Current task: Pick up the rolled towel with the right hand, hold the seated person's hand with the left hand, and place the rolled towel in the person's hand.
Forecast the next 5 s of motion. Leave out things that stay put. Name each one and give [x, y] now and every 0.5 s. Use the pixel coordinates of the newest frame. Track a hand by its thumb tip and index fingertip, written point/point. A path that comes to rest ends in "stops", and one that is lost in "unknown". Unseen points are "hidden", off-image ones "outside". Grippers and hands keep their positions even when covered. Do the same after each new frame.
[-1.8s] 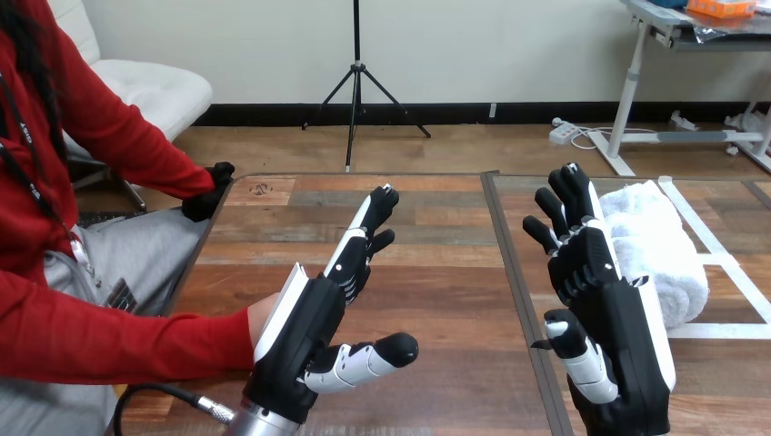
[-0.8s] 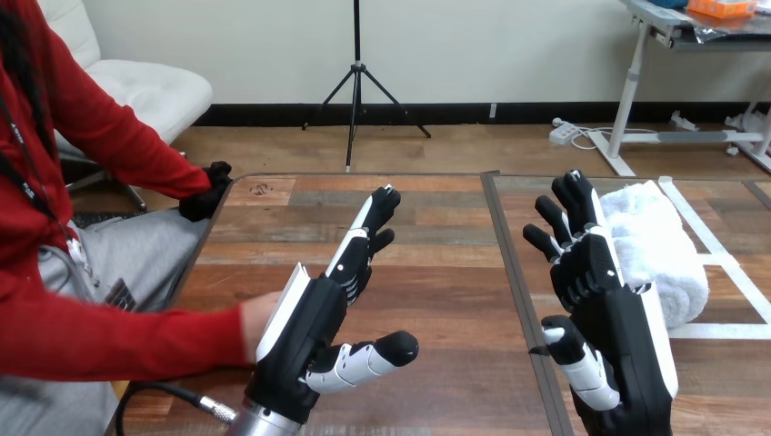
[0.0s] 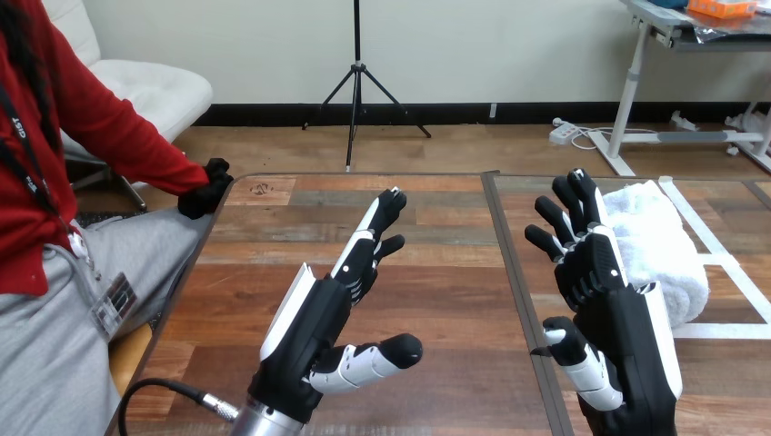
left robot hand: [417, 348]/[396, 190] [420, 344]/[402, 181] [428, 349]/[411, 185] [432, 353]/[418, 191] [435, 356]/[425, 197] [438, 359]/[431, 202] [440, 360]/[434, 202] [443, 359]/[436, 198] [445, 360]/[438, 197] [447, 363]/[440, 198] [446, 366]/[440, 201]
right robot hand: [552, 325]/[578, 171] [553, 317]/[585, 165] [557, 300]/[615, 143] [582, 265]/[664, 151] [613, 225]/[716, 169] [643, 185]/[769, 187] [671, 150]/[769, 153] [696, 120]/[769, 128] [693, 125]/[769, 132] [687, 135]/[769, 137] [663, 159]/[768, 151]
human hand (bare) on the left: outside outside outside outside outside [96, 395]/[102, 422] [213, 303]/[219, 325] [305, 263]/[310, 281] [317, 268]/[319, 285] [322, 266]/[321, 284] [323, 265]/[322, 284]

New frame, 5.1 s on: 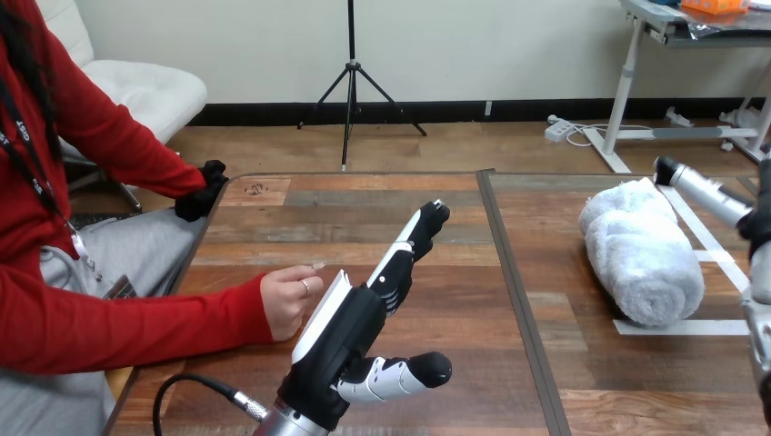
right robot hand: [658, 165]/[767, 154] [641, 200]/[744, 183] [634, 206]/[736, 190] [627, 213]/[727, 198] [621, 220]/[719, 205] [616, 227]/[714, 213] [612, 234]/[709, 218] [603, 248]/[701, 229] [589, 258]/[689, 234] [590, 266]/[683, 239] [594, 278]/[675, 243]

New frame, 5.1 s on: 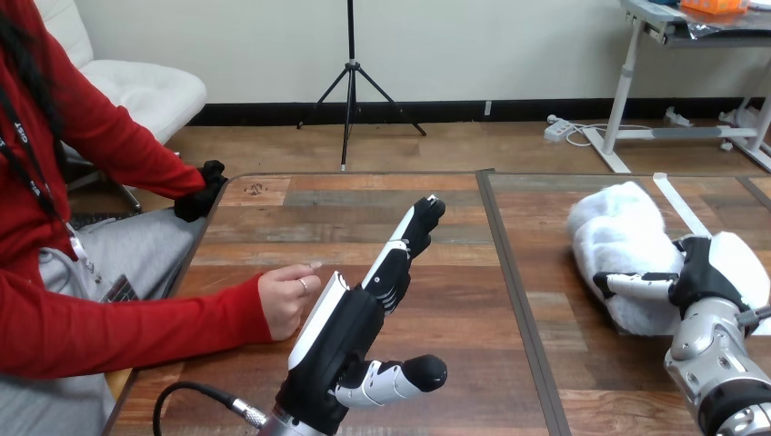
rolled white towel: [631, 259] [626, 264] [622, 265] [619, 266] [612, 268] [601, 271] [571, 270] [551, 250] [540, 232] [534, 235] [530, 236]
left robot hand: [441, 371]/[435, 198] [442, 370]/[436, 195] [440, 368]/[433, 193] [436, 364]/[427, 192] [429, 361]/[421, 191] [422, 360]/[415, 190] [424, 361]/[414, 189] [428, 364]/[415, 188] [443, 367]/[430, 197] [445, 372]/[425, 202] [417, 347]/[388, 177]
right robot hand: [595, 281]/[673, 243] [596, 285]/[666, 242] [593, 289]/[657, 240] [589, 292]/[649, 239] [582, 294]/[643, 242] [569, 297]/[632, 246] [542, 297]/[604, 244] [524, 284]/[585, 225] [513, 271]/[573, 208] [507, 276]/[565, 210] [504, 278]/[561, 211]

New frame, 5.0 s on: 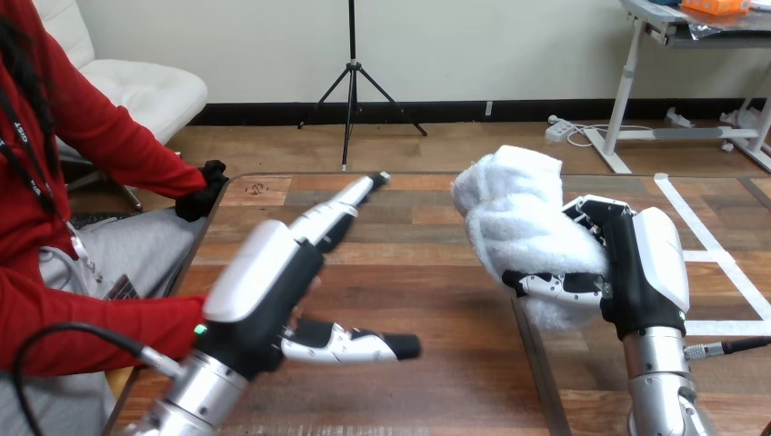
rolled white towel: [530, 236] [524, 224] [520, 222] [520, 228] [519, 229] [517, 222] [516, 218] [518, 219] [522, 213] [522, 202] [520, 198]
left robot hand: [417, 347]/[388, 177] [383, 341]/[354, 171] [349, 342]/[331, 173] [328, 345]/[315, 184] [307, 348]/[299, 200] [290, 352]/[283, 220] [276, 360]/[271, 238] [271, 366]/[266, 258] [267, 370]/[260, 266] [259, 376]/[254, 276] [254, 376]/[244, 282]
right robot hand: [504, 278]/[561, 211] [498, 269]/[555, 199] [494, 268]/[553, 197] [493, 276]/[551, 203] [491, 278]/[550, 204] [489, 272]/[549, 197] [487, 270]/[547, 194] [490, 270]/[551, 193] [493, 266]/[554, 188] [492, 258]/[555, 177] [488, 256]/[554, 173]
human hand (bare) on the left: [320, 265]/[319, 283] [320, 264]/[319, 283] [324, 264]/[324, 282] [324, 264]/[324, 282] [325, 264]/[323, 282] [326, 264]/[324, 282] [326, 265]/[324, 283] [329, 269]/[326, 286] [332, 276]/[328, 292] [336, 284]/[331, 300] [343, 291]/[335, 306]

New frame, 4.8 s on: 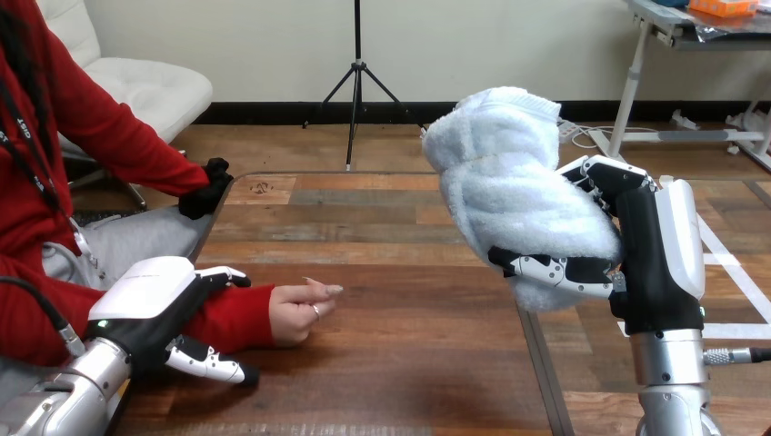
rolled white towel: [522, 198] [518, 199] [526, 193] [528, 192] [529, 191] [530, 191] [529, 197] [526, 214] [515, 232] [502, 244] [487, 251]
left robot hand: [255, 378]/[248, 281] [252, 373]/[239, 283] [249, 372]/[235, 285] [248, 367]/[234, 283] [247, 362]/[234, 280] [245, 357]/[234, 278] [245, 356]/[236, 277] [246, 354]/[239, 275] [248, 351]/[242, 273] [253, 351]/[246, 272] [260, 348]/[252, 270]
right robot hand: [489, 255]/[555, 173] [485, 258]/[552, 173] [494, 253]/[561, 169] [495, 252]/[564, 168] [496, 252]/[566, 168] [497, 252]/[567, 168] [495, 257]/[565, 174] [493, 269]/[561, 190] [485, 283]/[550, 207] [474, 293]/[537, 219] [461, 298]/[521, 224]
human hand (bare) on the left: [341, 289]/[334, 305] [346, 293]/[336, 308] [348, 295]/[337, 311] [349, 292]/[340, 308] [351, 289]/[342, 306] [351, 286]/[344, 303] [349, 285]/[344, 302] [350, 290]/[346, 307] [353, 299]/[348, 317] [356, 308]/[352, 326] [361, 307]/[357, 326]

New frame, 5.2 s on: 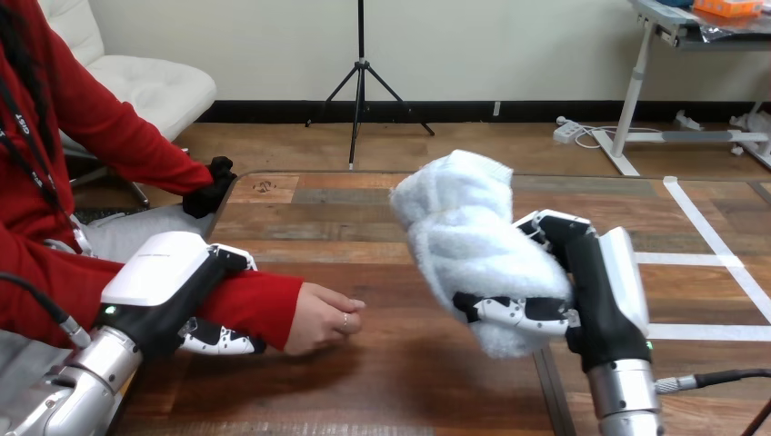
rolled white towel: [479, 253] [459, 271] [442, 289] [429, 308] [419, 319] [415, 319] [409, 320] [402, 321] [395, 322] [395, 327] [400, 335]
left robot hand: [263, 346]/[254, 269] [272, 348]/[268, 271] [278, 351]/[277, 274] [281, 355]/[282, 276] [290, 356]/[292, 277] [307, 350]/[307, 269] [321, 340]/[320, 258] [329, 338]/[328, 255] [338, 336]/[335, 253] [340, 340]/[338, 256] [338, 349]/[337, 263]
right robot hand: [455, 300]/[514, 226] [439, 316]/[493, 242] [425, 333]/[475, 258] [413, 350]/[461, 275] [405, 360]/[450, 285] [400, 361]/[444, 285] [394, 364]/[437, 284] [385, 364]/[429, 282] [376, 365]/[422, 281] [375, 371]/[420, 285] [378, 381]/[423, 293]
human hand (bare) on the left: [364, 305]/[360, 324] [372, 309]/[368, 330] [383, 325]/[379, 347] [394, 348]/[392, 371] [407, 351]/[409, 379] [412, 317]/[427, 344] [411, 290]/[439, 303] [422, 290]/[448, 300] [432, 289]/[457, 296] [435, 293]/[459, 301] [433, 300]/[458, 310]

